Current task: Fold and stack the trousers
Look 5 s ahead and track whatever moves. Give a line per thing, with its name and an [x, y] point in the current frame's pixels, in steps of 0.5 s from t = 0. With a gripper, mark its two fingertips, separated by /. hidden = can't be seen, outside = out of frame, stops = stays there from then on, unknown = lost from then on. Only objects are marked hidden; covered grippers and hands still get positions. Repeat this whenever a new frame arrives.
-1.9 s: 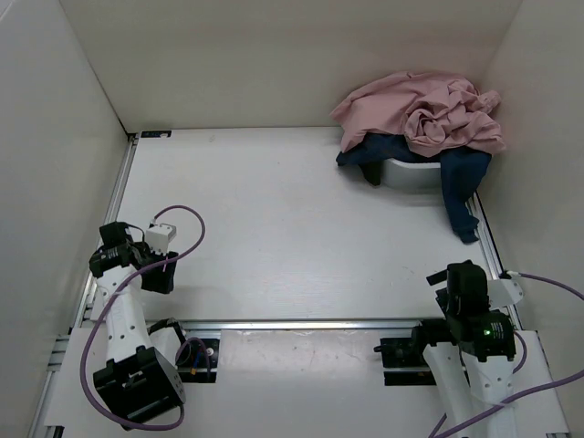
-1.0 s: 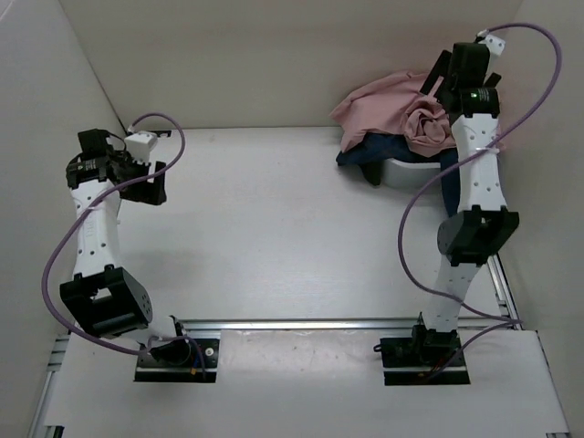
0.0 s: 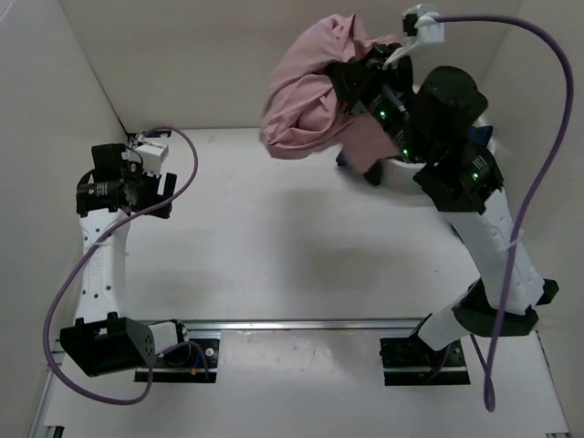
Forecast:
pink trousers: [330, 96] [279, 231] [278, 239] [278, 239] [308, 216] [322, 192] [279, 228] [239, 222] [236, 222] [235, 222] [262, 224]
robot's left gripper: [141, 199]/[170, 207] [126, 196]/[159, 204] [167, 215]/[193, 229] [204, 281]/[216, 296] [208, 260]/[208, 260] [222, 199]/[222, 199] [174, 224]/[174, 224] [121, 196]/[121, 196] [136, 217]/[136, 217] [137, 217]/[137, 217] [105, 196]/[105, 196]
robot's right gripper: [333, 62]/[333, 62] [300, 184]/[305, 185] [335, 207]/[365, 216] [341, 255]/[364, 265] [385, 212]/[385, 212] [350, 79]/[350, 79] [267, 210]/[295, 208] [338, 266]/[360, 276] [293, 273]/[318, 279] [309, 264]/[315, 267] [379, 226]/[379, 226]

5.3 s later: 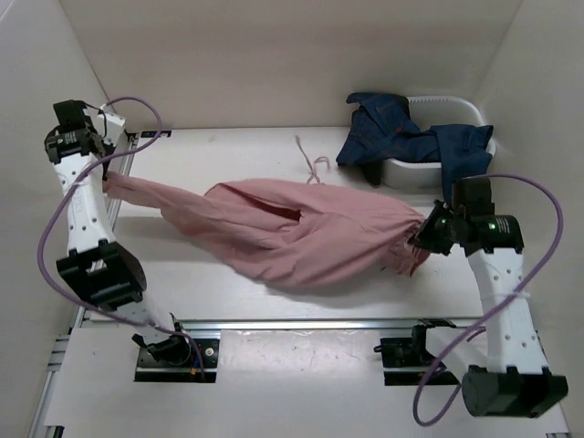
pink trousers: [287, 226] [283, 218] [287, 223] [287, 224] [287, 224] [287, 224] [285, 223] [285, 234] [282, 244] [278, 255] [278, 255]
robot's left gripper: [92, 176]/[92, 176] [98, 170]/[100, 171] [109, 189]/[132, 197] [110, 237]/[132, 237] [117, 217]/[139, 210] [140, 213]/[140, 213] [102, 218]/[102, 218] [75, 246]/[75, 246] [87, 266]/[88, 266] [99, 275]/[99, 275] [98, 276]/[98, 276]
robot's right gripper: [412, 241]/[412, 241] [438, 228]/[438, 228] [408, 231]/[430, 246] [402, 277]/[420, 298] [395, 275]/[408, 297] [413, 275]/[419, 287] [473, 199]/[473, 199] [458, 244]/[458, 244] [435, 258]/[453, 282] [420, 259]/[433, 283] [409, 249]/[418, 264]

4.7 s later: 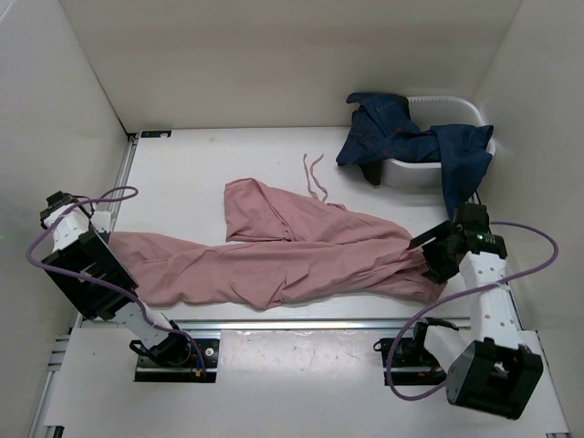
pink trousers: [278, 255] [278, 255] [307, 218] [306, 224] [306, 226] [283, 208] [291, 249] [294, 263] stops
robot's left gripper: [99, 275]/[99, 275] [92, 272]/[92, 272] [69, 233]/[69, 233] [139, 254]/[154, 254] [157, 275]/[157, 275] [100, 210]/[100, 210] [91, 273]/[91, 273] [77, 258]/[98, 259] [127, 265]/[128, 265] [117, 237]/[117, 237] [106, 249]/[125, 246]
robot's right gripper: [410, 249]/[423, 272] [419, 256]/[419, 256] [456, 177]/[456, 177] [423, 251]/[423, 251] [424, 249]/[424, 249] [448, 216]/[448, 216] [433, 306]/[433, 306] [444, 294]/[457, 316] [416, 295]/[424, 309] [408, 310]/[417, 320] [410, 308]/[419, 317]

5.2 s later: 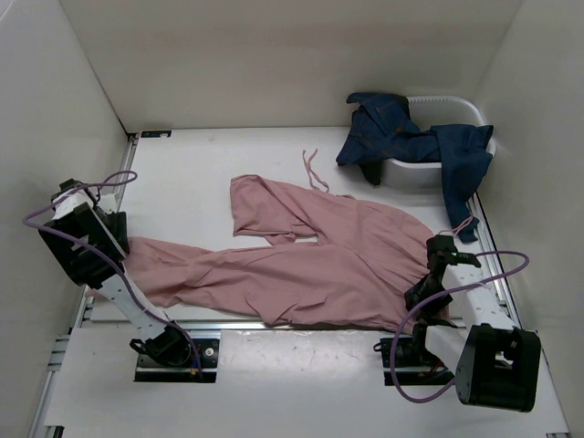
pink trousers: [294, 264] [293, 264] [292, 263] [292, 263] [292, 263] [292, 263] [290, 266] [287, 276] [287, 276] [287, 276] [281, 267]
robot's left gripper: [112, 254]/[128, 251] [119, 244]/[119, 244] [113, 236]/[116, 235] [92, 234]/[108, 233] [192, 171]/[209, 178] [233, 185]/[245, 191] [223, 184]/[223, 184] [218, 265]/[227, 276] [226, 198]/[240, 207] [229, 248]/[229, 248] [156, 183]/[156, 183]
robot's right gripper: [410, 308]/[419, 317] [410, 307]/[421, 318] [413, 302]/[426, 314] [447, 244]/[468, 260] [431, 216]/[454, 231] [421, 233]/[430, 240] [426, 236]/[426, 236] [418, 257]/[418, 257] [422, 264]/[422, 264] [424, 265]/[424, 265] [436, 258]/[436, 258]

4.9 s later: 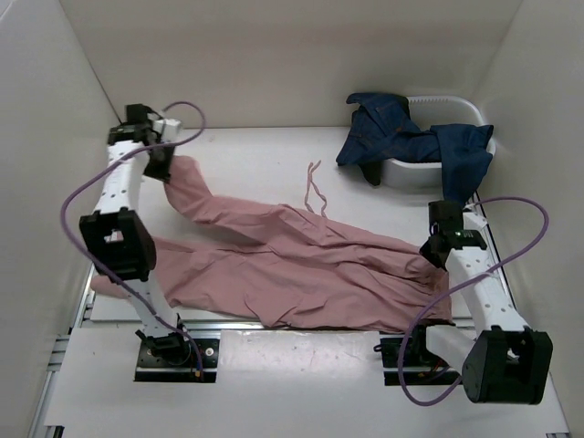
pink trousers: [281, 267] [278, 266] [272, 285] [272, 285] [273, 287] [278, 288] [284, 288] [291, 289] [289, 249] [286, 236] [286, 235]
robot's left gripper: [171, 181]/[171, 181] [124, 200]/[124, 200] [107, 269]/[107, 269] [105, 269]/[105, 269] [97, 267]/[97, 267] [94, 301]/[107, 300] [73, 265]/[86, 266] [127, 298]/[138, 300] [133, 276]/[144, 276] [141, 255]/[153, 255] [141, 260]/[153, 260]
robot's right gripper: [435, 259]/[435, 259] [441, 243]/[441, 243] [429, 281]/[442, 305] [422, 273]/[434, 299] [440, 296]/[440, 296] [442, 285]/[451, 312] [431, 261]/[443, 273] [382, 290]/[394, 296] [380, 239]/[397, 247] [388, 218]/[414, 236] [406, 235]/[425, 258]

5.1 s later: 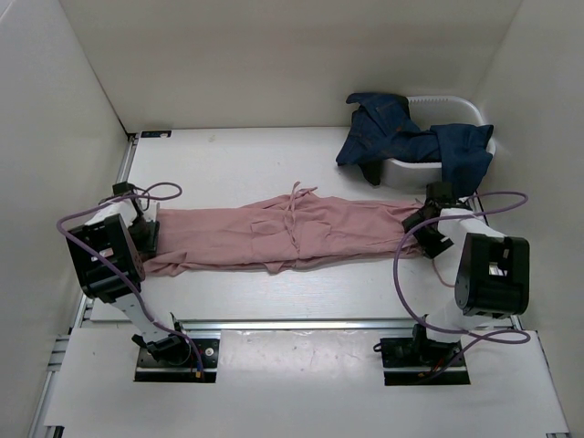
pink trousers: [286, 235] [289, 234] [288, 237] [272, 241] [268, 243] [266, 245] [266, 245] [266, 246] [294, 239] [322, 231] [281, 240]
robot's left gripper: [140, 261]/[152, 261] [141, 264]/[154, 264] [147, 250]/[164, 252] [166, 258]/[180, 260] [165, 253]/[180, 256] [163, 251]/[178, 254] [162, 253]/[178, 256] [162, 253]/[178, 255] [162, 249]/[183, 253] [189, 243]/[207, 247] [216, 260]/[216, 260]
robot's right gripper: [409, 233]/[425, 254] [426, 238]/[426, 238] [419, 192]/[419, 192] [308, 220]/[308, 220] [265, 254]/[281, 245] [311, 221]/[311, 221] [322, 224]/[352, 226] [344, 236]/[368, 245] [374, 240]/[374, 240] [361, 209]/[361, 209] [289, 208]/[289, 208]

